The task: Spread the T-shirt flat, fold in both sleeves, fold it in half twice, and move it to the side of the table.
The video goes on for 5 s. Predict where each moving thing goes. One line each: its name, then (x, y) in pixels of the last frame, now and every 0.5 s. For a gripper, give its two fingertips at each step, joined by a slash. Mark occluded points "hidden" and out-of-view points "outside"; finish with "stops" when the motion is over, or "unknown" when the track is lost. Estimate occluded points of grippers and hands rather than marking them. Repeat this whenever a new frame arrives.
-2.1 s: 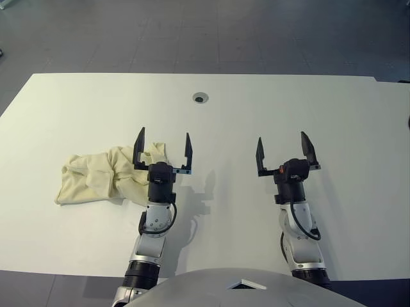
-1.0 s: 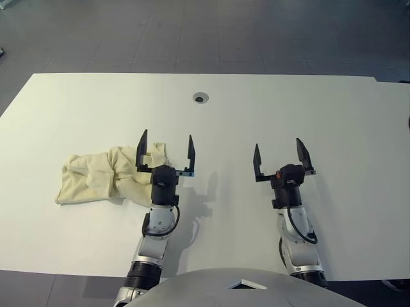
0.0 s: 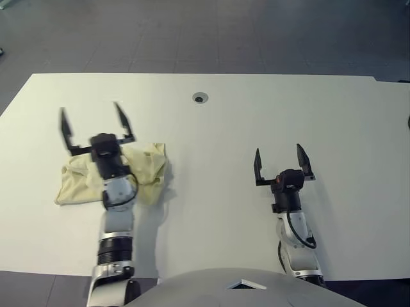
pale yellow T-shirt: (116, 176) (116, 176) (154, 177) (192, 185) (213, 197) (234, 209) stops
left gripper: (62, 107)/(115, 102) (41, 122)/(86, 137) (92, 137)/(125, 156) (126, 144)/(159, 159) (144, 155)/(175, 169) (161, 166)/(192, 180) (161, 150)/(198, 163) (162, 138)/(202, 150) (163, 141)/(202, 152) (165, 143)/(203, 153) (175, 138)/(214, 149)
right gripper: (258, 148)/(297, 143) (262, 152)/(303, 148) (264, 154)/(305, 150) (268, 152)/(310, 145) (275, 147)/(319, 136) (282, 143)/(329, 128) (274, 186)/(299, 161) (269, 221)/(276, 187) (270, 221)/(275, 187) (267, 212)/(268, 187) (269, 201)/(268, 184)

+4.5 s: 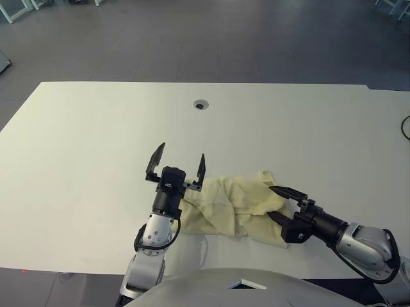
pale yellow T-shirt: (232, 208) (233, 207) (234, 207) (238, 202) (243, 198) (247, 195) (247, 195) (247, 198) (235, 205) (221, 213) (207, 221)
left gripper: (165, 143)/(203, 153) (175, 138)/(214, 149) (185, 132)/(224, 144) (206, 141)/(239, 160) (228, 150)/(254, 176) (245, 157)/(265, 189) (244, 156)/(258, 190) (202, 122)/(235, 149) (180, 116)/(220, 140) (167, 119)/(207, 141) (154, 122)/(195, 143)
right gripper: (267, 212)/(268, 187) (269, 201)/(268, 184) (270, 189)/(268, 180) (278, 174)/(276, 166) (285, 159)/(285, 152) (291, 148)/(291, 140) (290, 147)/(290, 140) (274, 155)/(273, 148) (256, 166)/(256, 159) (239, 177)/(239, 171) (222, 188)/(222, 182)

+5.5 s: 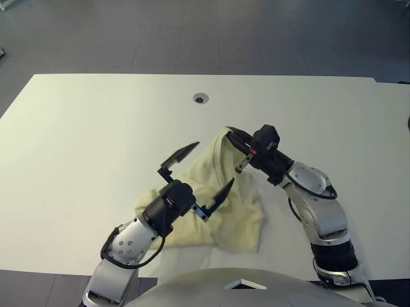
pale yellow T-shirt: (206, 203) (211, 172) (211, 173) (211, 175) (211, 175) (215, 170) (220, 146) (224, 121) (223, 100) (224, 73) (230, 88)
left gripper: (199, 142)/(234, 178) (215, 161)/(234, 195) (217, 155)/(229, 185) (220, 161)/(223, 183) (218, 158)/(219, 168) (194, 134)/(198, 138) (169, 95)/(175, 96) (164, 63)/(170, 65) (166, 42)/(171, 44) (167, 17)/(171, 19) (190, 49)/(193, 54)
right gripper: (227, 133)/(226, 127) (231, 113)/(231, 105) (232, 115)/(232, 107) (232, 118)/(233, 111) (233, 122)/(234, 114) (252, 119)/(254, 113) (273, 97)/(277, 92) (281, 66)/(286, 60) (280, 48)/(285, 42) (284, 21)/(289, 15) (278, 51)/(281, 45)

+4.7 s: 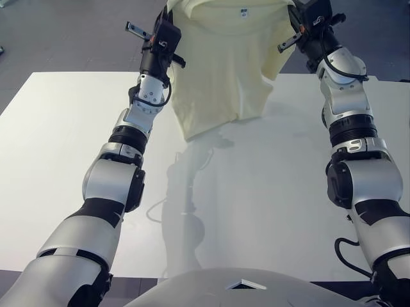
pale yellow T-shirt: (226, 61) (232, 106) (230, 143) (228, 169) (227, 177) (227, 178) (228, 178) (230, 178) (230, 180) (229, 183) (227, 185)
left gripper: (167, 6)/(171, 8) (205, 77)/(207, 84) (201, 159)/(202, 165) (194, 216)/(193, 223) (183, 221)/(183, 239) (168, 169)/(178, 198) (185, 159)/(195, 190) (170, 158)/(181, 189) (156, 155)/(169, 186) (143, 150)/(159, 182) (135, 148)/(156, 177)
right gripper: (288, 6)/(293, 0) (270, 81)/(273, 75) (268, 169)/(266, 162) (265, 230)/(261, 223) (266, 240)/(263, 226) (270, 214)/(272, 185) (275, 183)/(288, 152) (288, 185)/(301, 154) (294, 186)/(309, 155) (296, 187)/(315, 155) (293, 187)/(314, 156)

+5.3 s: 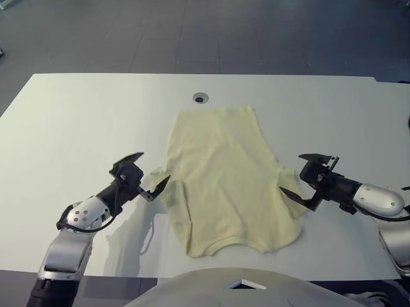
pale yellow T-shirt: (227, 185) (227, 185) (227, 185) (227, 185) (227, 185) (227, 185) (227, 185) (224, 186) (210, 189) (207, 191) (207, 191)
left gripper: (143, 152)/(170, 175) (151, 179)/(169, 189) (160, 185)/(165, 189) (157, 184)/(166, 190) (154, 184)/(167, 191) (153, 183)/(166, 191) (156, 185)/(164, 189) (155, 185)/(158, 187) (135, 182)/(137, 185) (124, 181)/(133, 186) (130, 179)/(145, 189)
right gripper: (279, 187)/(299, 156) (279, 189)/(297, 160) (279, 191)/(298, 162) (279, 192)/(298, 163) (279, 192)/(298, 163) (279, 193)/(298, 164) (279, 193)/(298, 164) (279, 193)/(298, 164) (277, 194)/(296, 165) (274, 197)/(292, 169) (273, 199)/(291, 170)

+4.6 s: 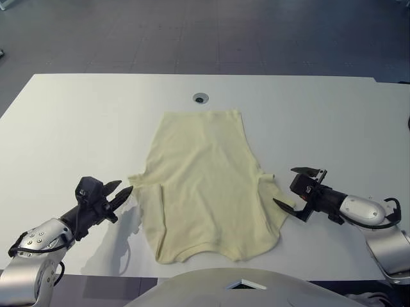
left gripper: (122, 181)/(133, 186) (132, 179)/(148, 190) (142, 176)/(162, 193) (145, 173)/(167, 192) (138, 168)/(160, 185) (154, 186)/(158, 189) (147, 179)/(151, 182) (140, 172)/(143, 174) (130, 175)/(133, 176) (147, 187)/(149, 189) (179, 192)/(182, 198)

